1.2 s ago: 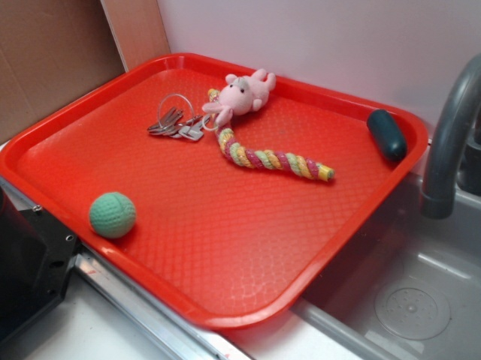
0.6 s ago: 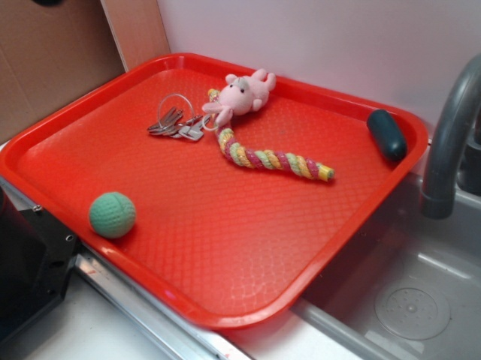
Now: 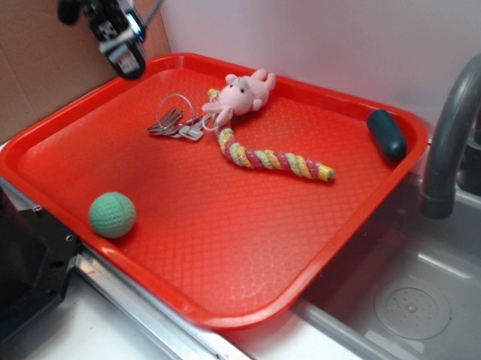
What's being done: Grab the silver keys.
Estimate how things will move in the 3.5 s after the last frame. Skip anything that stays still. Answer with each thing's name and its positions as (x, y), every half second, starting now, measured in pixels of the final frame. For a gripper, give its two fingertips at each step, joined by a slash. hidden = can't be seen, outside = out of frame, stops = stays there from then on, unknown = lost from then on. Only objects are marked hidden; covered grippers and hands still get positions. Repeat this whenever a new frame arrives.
silver keys on a ring: (177, 123) (177, 123) (177, 123) (177, 123) (177, 124) (163, 116) (108, 95) (53, 74)
robot's right gripper: (138, 39)/(142, 62) (169, 69)/(170, 92) (169, 68)/(170, 92) (195, 110)/(193, 134) (197, 116)/(196, 132) (182, 106)/(182, 112) (103, 51)/(110, 53) (53, 31)/(66, 33)

